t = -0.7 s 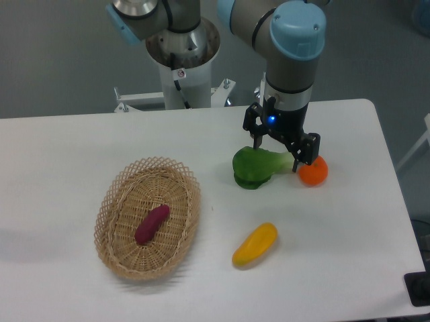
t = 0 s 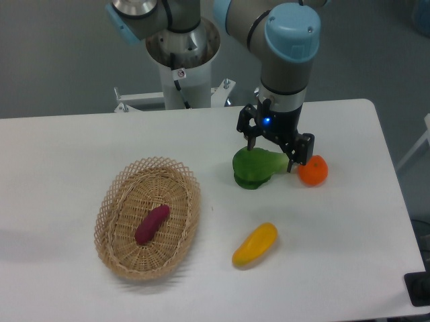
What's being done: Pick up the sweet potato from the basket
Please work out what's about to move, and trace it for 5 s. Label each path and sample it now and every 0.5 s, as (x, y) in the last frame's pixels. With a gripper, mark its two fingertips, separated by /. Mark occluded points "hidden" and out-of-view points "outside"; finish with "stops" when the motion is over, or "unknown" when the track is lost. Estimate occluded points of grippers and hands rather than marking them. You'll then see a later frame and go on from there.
purple sweet potato: (152, 224) (152, 224) (152, 224) (152, 224) (152, 224) (152, 224) (158, 225) (168, 225) (191, 221) (258, 200) (297, 187)
gripper: (290, 168)/(253, 148) (256, 177)/(218, 160) (220, 197)/(183, 184) (181, 225)/(146, 211) (161, 226)/(129, 211) (162, 233)/(131, 218) (154, 231)/(141, 225) (153, 233)/(142, 227) (194, 232)/(181, 226) (273, 206)/(259, 200) (307, 190)/(293, 183)

